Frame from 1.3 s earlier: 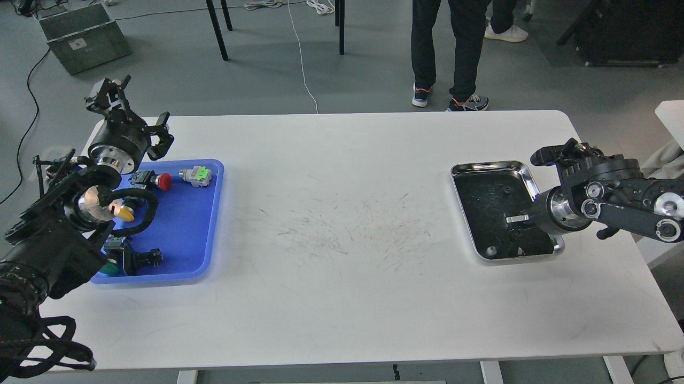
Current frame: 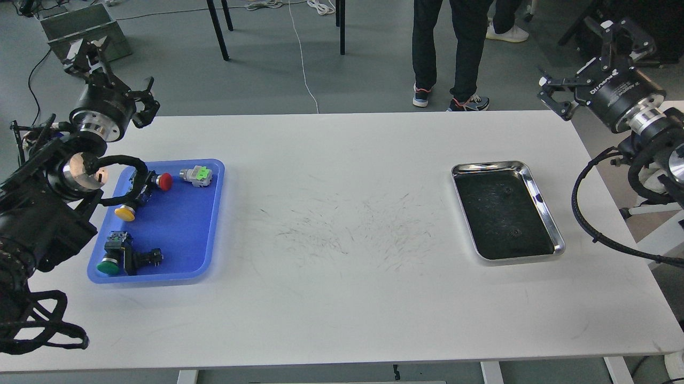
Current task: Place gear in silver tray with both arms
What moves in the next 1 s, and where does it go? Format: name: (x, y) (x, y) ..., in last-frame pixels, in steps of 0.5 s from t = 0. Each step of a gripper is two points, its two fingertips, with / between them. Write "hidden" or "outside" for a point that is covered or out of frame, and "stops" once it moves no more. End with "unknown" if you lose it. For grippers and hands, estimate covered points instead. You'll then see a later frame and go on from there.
robot's left gripper: (114, 41)/(154, 77) (152, 58)/(192, 90) (156, 60)/(195, 92)
robot's right gripper: (590, 29)/(542, 70) (601, 72)/(546, 97) (596, 77)/(542, 101)

